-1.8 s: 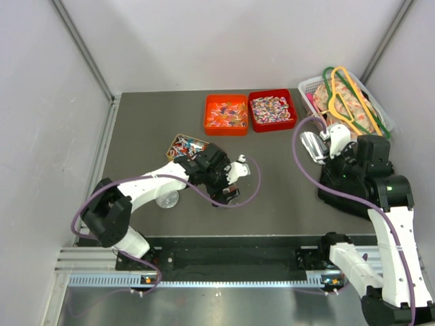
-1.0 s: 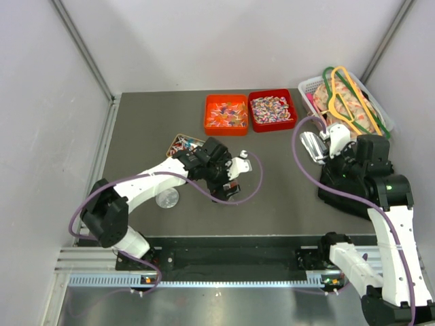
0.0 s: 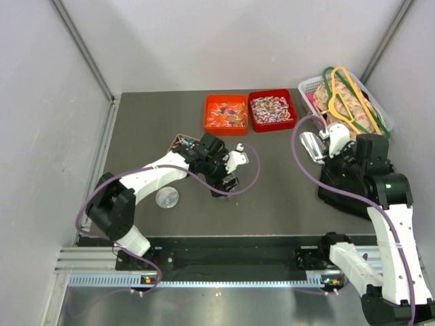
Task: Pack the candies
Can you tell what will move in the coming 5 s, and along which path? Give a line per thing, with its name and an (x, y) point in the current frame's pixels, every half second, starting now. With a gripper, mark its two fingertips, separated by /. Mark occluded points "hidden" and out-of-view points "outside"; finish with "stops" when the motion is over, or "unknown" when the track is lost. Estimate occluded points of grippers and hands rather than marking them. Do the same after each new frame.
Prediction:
metal scoop: (315, 150) (298, 156) (282, 159) (270, 163) (264, 170) (263, 173) (264, 176) (264, 180) (266, 173) (270, 159) (266, 165)
clear plastic jar: (225, 187) (228, 183) (234, 179) (242, 176) (243, 179) (241, 183) (237, 179) (231, 174) (233, 176) (236, 183) (236, 183)
robot's left gripper: (221, 175)/(227, 195) (224, 173)/(231, 192) (235, 167)/(243, 188) (239, 163)/(248, 183) (239, 168)/(247, 188) (237, 171)/(245, 190) (236, 172)/(243, 191) (230, 163)/(240, 181) (232, 166)/(241, 183) (235, 174)/(240, 192) (235, 177)/(239, 196)
robot's right gripper: (326, 167)/(327, 166) (311, 169)/(312, 169) (285, 167)/(285, 167) (270, 171)/(271, 171) (267, 179)/(268, 178) (266, 181)/(267, 180) (267, 182)/(267, 182) (274, 191)/(274, 190) (274, 184)/(274, 183) (280, 170)/(281, 170) (279, 177)/(280, 177)

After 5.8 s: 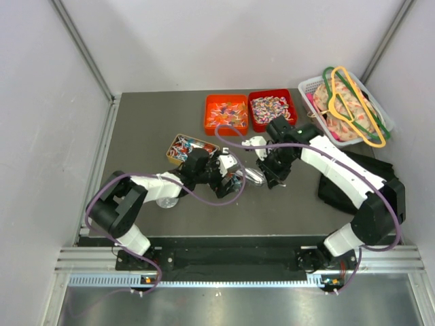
metal scoop: (259, 178) (263, 169) (274, 150) (280, 132) hidden hidden hidden hidden hidden hidden hidden
robot's left gripper: (226, 171)/(235, 190) (228, 178)/(233, 197) (204, 161)/(214, 179) (161, 125)/(179, 136) (162, 124)/(179, 133) (160, 128)/(176, 135) (178, 118)/(188, 121) (193, 117)/(200, 121) (197, 120)/(205, 124) stops
robot's right gripper: (270, 187)/(271, 186) (274, 182)/(274, 181) (286, 162)/(286, 161) (299, 142)/(300, 142) (295, 126)/(295, 125) (256, 118)/(256, 117) (238, 124)/(239, 123) (233, 128)/(233, 127) (230, 129)/(230, 128) stops

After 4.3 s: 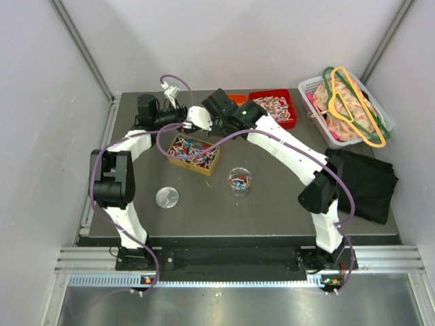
robot's left gripper: (198, 120)/(206, 125) (198, 121)/(207, 126) (191, 117)/(200, 120) (166, 118)/(178, 120) (167, 134)/(180, 136) (170, 137)/(181, 139) (174, 144)/(184, 145) (176, 146)/(186, 147) (177, 146)/(187, 147) stops
robot's right gripper: (229, 129)/(229, 128) (229, 127)/(229, 126) (228, 127)/(228, 126) (224, 134)/(224, 133) (219, 145)/(219, 144) (222, 146)/(222, 145) (220, 147)/(220, 146) (210, 147)/(209, 146) (209, 146)/(208, 145) (216, 143)/(215, 142) (219, 142)/(219, 142)

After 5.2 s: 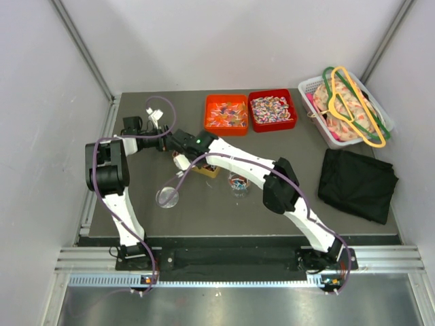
robot's left gripper: (180, 146)/(187, 145) (180, 147)/(187, 147) (180, 150)/(187, 150) (181, 151)/(187, 151) (181, 152)/(187, 151) (181, 150)/(187, 149) (181, 144)/(186, 142) (177, 131)/(181, 128) (177, 137)/(182, 134) (175, 140)/(182, 138) (173, 141)/(180, 140)
robot's right gripper: (218, 145)/(218, 144) (211, 148)/(210, 147) (207, 153)/(207, 152) (203, 158)/(203, 157) (207, 158)/(207, 157) (214, 162)/(215, 161) (215, 155)/(215, 154) (227, 152)/(227, 151) (246, 146)/(246, 145) (266, 164)/(267, 163) (277, 171)/(277, 170)

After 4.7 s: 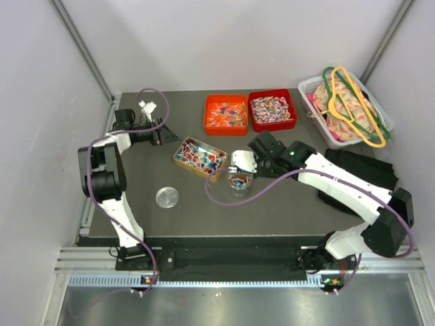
robot's left gripper: (174, 140)/(181, 139) (173, 142)/(181, 141) (173, 143)/(181, 142) (173, 143)/(181, 142) (173, 145)/(181, 144) (174, 147)/(182, 146) (175, 147)/(182, 147) (179, 147)/(186, 147) (181, 145)/(187, 145) (185, 140)/(191, 140) (187, 141)/(194, 141)
robot's right gripper: (272, 167)/(272, 167) (278, 172)/(278, 171) (278, 171)/(278, 170) (278, 167)/(277, 166) (278, 165)/(277, 164) (277, 161)/(277, 160) (259, 142)/(259, 141) (236, 136)/(236, 135) (226, 129)/(226, 128) (225, 141)/(225, 140) (220, 139)/(220, 139)

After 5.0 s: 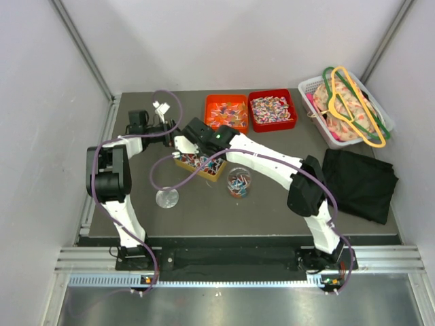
robot's left gripper: (187, 141)/(194, 141) (188, 141)/(194, 141) (186, 141)/(193, 140) (178, 136)/(185, 135) (180, 142)/(186, 140) (181, 144)/(186, 143) (181, 146)/(186, 145) stops
robot's right gripper: (220, 140)/(220, 139) (213, 141)/(213, 140) (216, 144)/(216, 143) (223, 147)/(223, 146) (229, 151)/(228, 150) (224, 151)/(224, 150) (218, 152)/(218, 151) (212, 156)/(212, 155) (208, 159)/(208, 159) (207, 164)/(207, 163) (212, 168)/(212, 167)

